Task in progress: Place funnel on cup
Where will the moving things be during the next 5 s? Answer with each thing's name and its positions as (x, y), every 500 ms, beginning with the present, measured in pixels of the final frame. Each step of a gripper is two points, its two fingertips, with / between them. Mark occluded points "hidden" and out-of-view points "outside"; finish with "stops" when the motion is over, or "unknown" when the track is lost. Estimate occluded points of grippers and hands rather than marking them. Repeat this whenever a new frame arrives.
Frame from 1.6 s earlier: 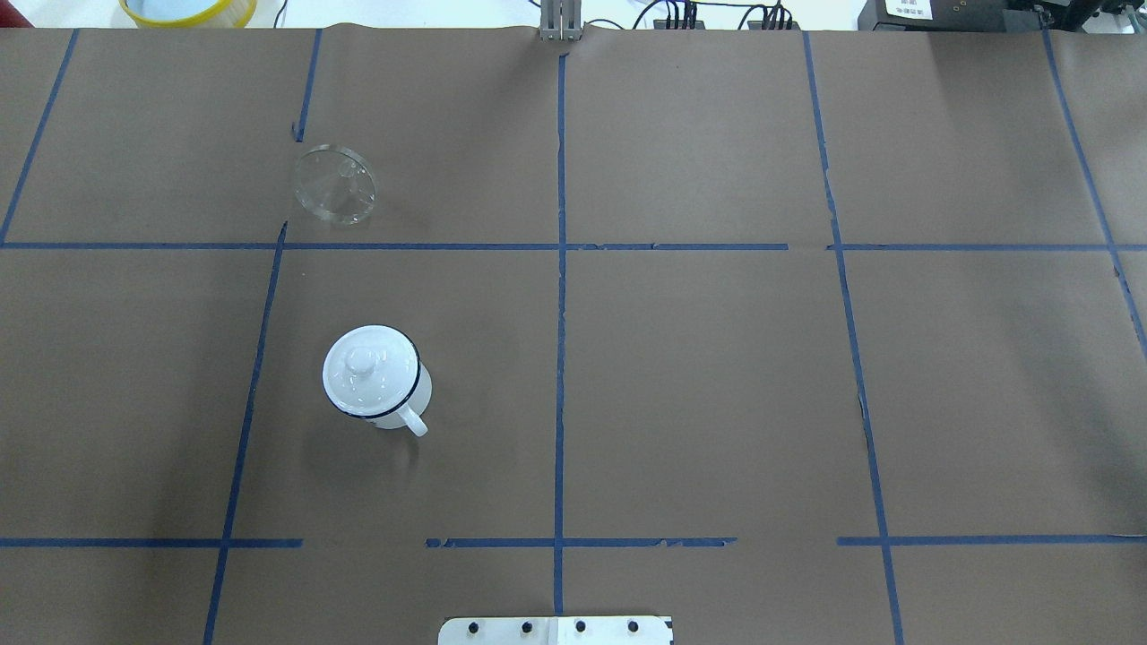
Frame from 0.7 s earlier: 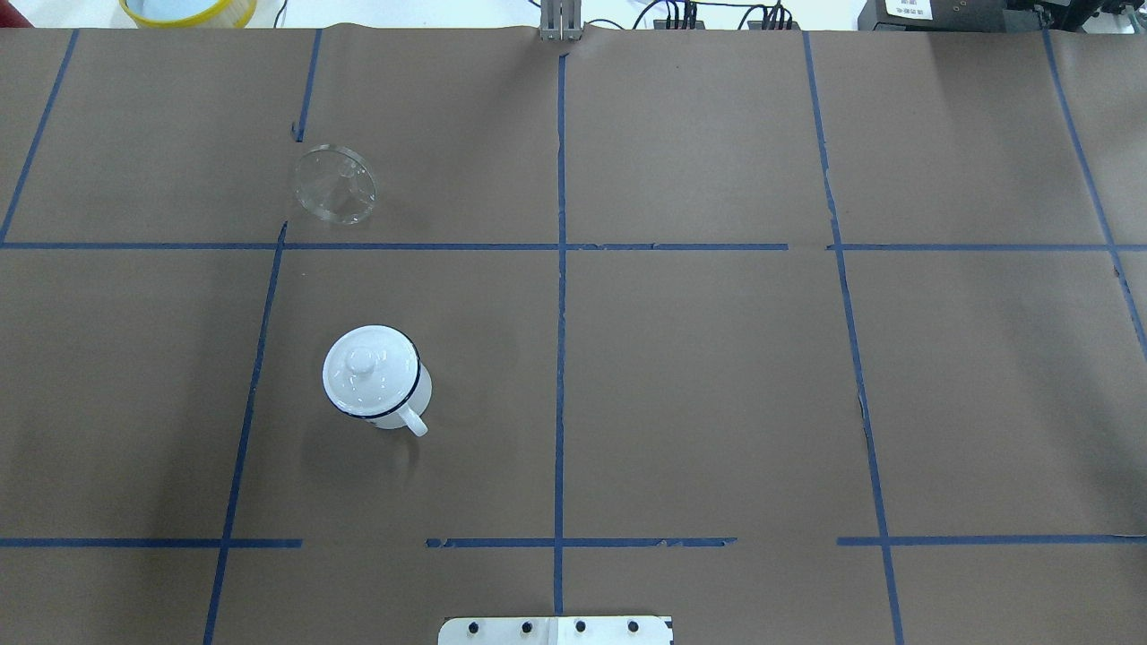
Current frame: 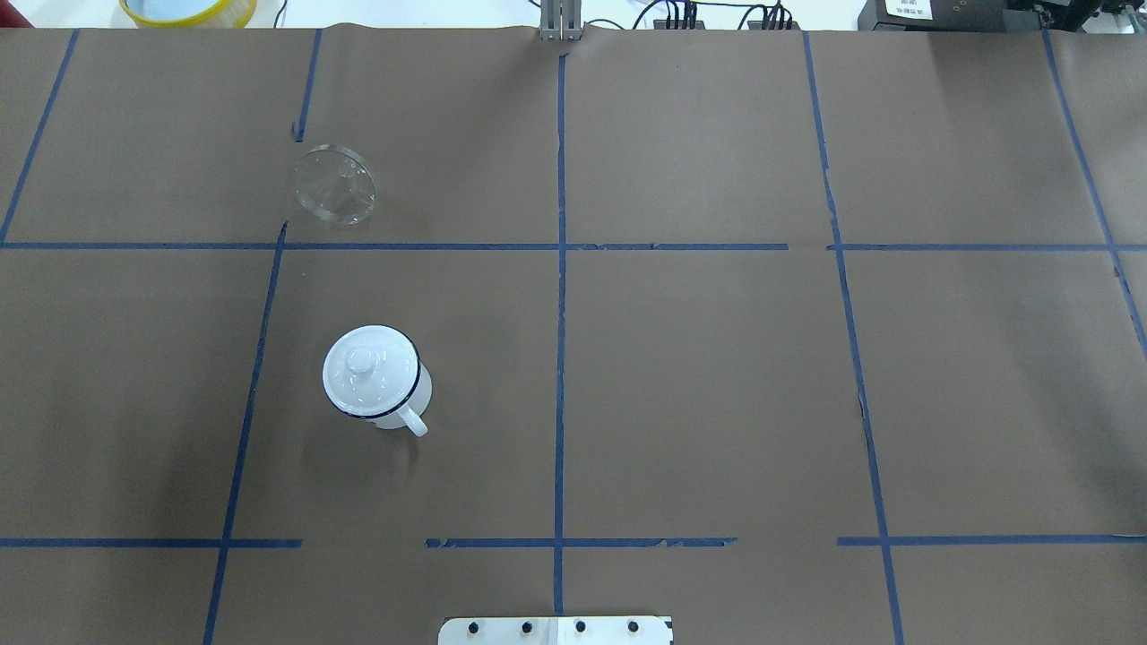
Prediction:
robot's left gripper: outside outside outside/(16, 169) (170, 199)/(247, 184) (287, 296)/(364, 281) (311, 349)/(379, 336) (326, 363)/(386, 353) (330, 363)/(389, 353) (336, 361)/(393, 352) (348, 360)/(383, 354) (348, 355)/(378, 350)

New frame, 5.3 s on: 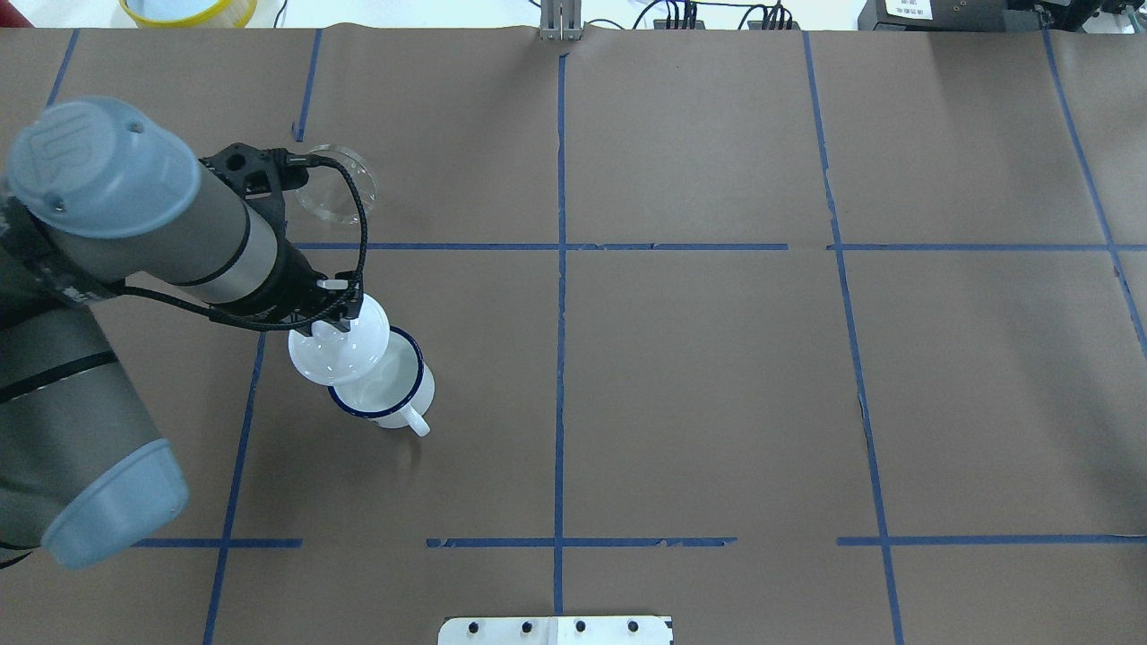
white round lid with knob: (339, 339) (256, 372) (270, 419) (281, 446) stops
robot's left gripper: (311, 330)/(342, 326) (225, 369)/(256, 367) (246, 435)/(275, 432) (256, 437)/(284, 434) (255, 436)/(292, 432) (233, 416)/(303, 407) (227, 276)/(290, 236) (305, 194)/(326, 129) (326, 173)/(332, 113) (326, 172)/(331, 122) (334, 158)/(336, 136)

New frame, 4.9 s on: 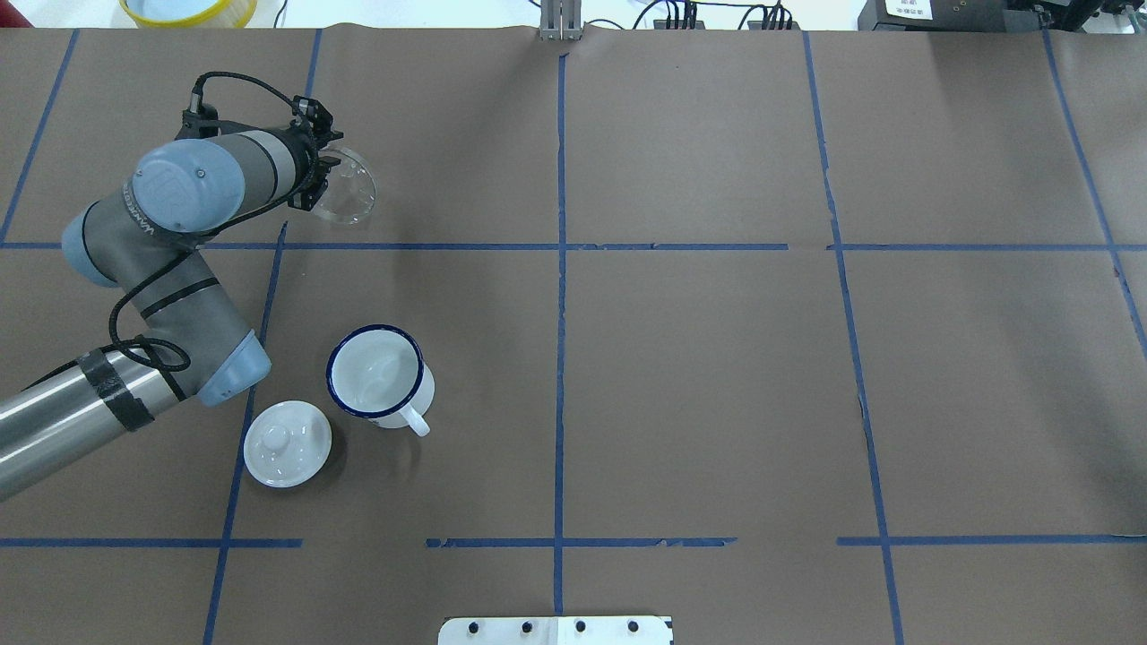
clear glass funnel: (337, 185) (336, 184) (334, 183) (333, 197) (326, 310) (329, 349) (343, 348) (364, 356) (374, 367) stops
robot's left gripper: (332, 163)/(336, 131) (344, 136)/(345, 133) (357, 83)/(358, 79) (358, 144)/(360, 140) (369, 273)/(372, 270) (384, 328)/(388, 326) (390, 328)/(394, 326) (408, 332)/(412, 331) (414, 347)/(417, 346) (411, 352)/(414, 351) (411, 358)/(418, 356)

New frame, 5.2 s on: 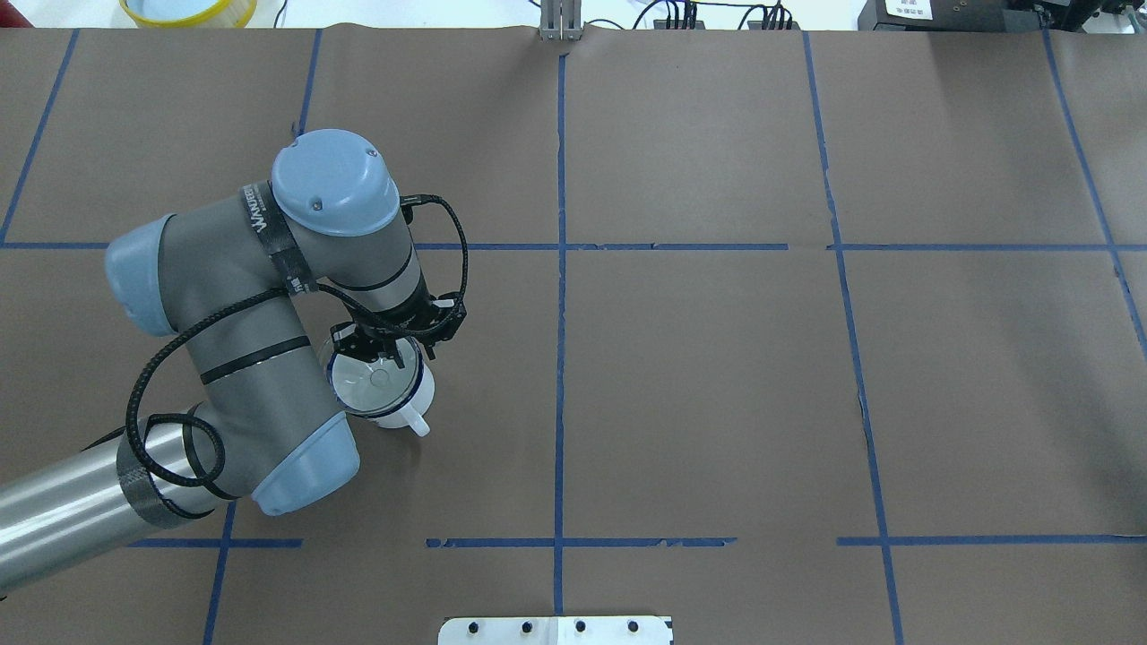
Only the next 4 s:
robot's left gripper: (407, 359)/(423, 355) (351, 335)/(423, 320) (154, 238)/(235, 243) outside outside outside outside outside outside

